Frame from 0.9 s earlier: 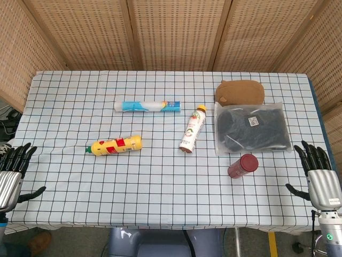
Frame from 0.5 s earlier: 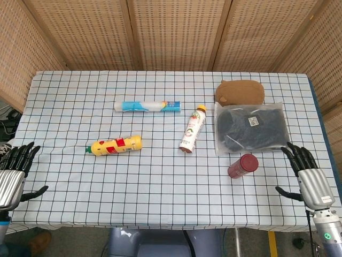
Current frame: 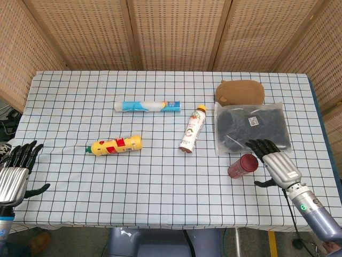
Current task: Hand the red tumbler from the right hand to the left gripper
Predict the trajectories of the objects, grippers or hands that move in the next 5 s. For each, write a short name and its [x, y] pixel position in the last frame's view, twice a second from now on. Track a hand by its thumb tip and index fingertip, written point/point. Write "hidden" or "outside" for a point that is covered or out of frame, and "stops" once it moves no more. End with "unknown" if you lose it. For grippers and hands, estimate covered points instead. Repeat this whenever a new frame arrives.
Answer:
red tumbler: [243, 166] [243, 166] [241, 168] [227, 161] [201, 152] [178, 153] [172, 154] [172, 153] [173, 152] [173, 150] [160, 149]
left robot hand: [50, 185]/[43, 145] [49, 184]/[41, 144] [49, 184]/[42, 143] [71, 177]/[67, 136] [120, 170]/[123, 127] [153, 169]/[157, 128] [171, 171]/[174, 133] [176, 168]/[177, 141] [179, 167]/[180, 146] [180, 163]/[178, 144] [169, 163]/[166, 143]
right robot hand: [254, 183]/[245, 143] [248, 180]/[239, 152] [243, 179]/[238, 159] [228, 171]/[225, 152] [202, 163]/[197, 143] [179, 163]/[173, 145] [174, 164]/[168, 144] [175, 163]/[168, 143] [175, 163]/[168, 142] [185, 154]/[172, 110] [249, 142]/[242, 99]

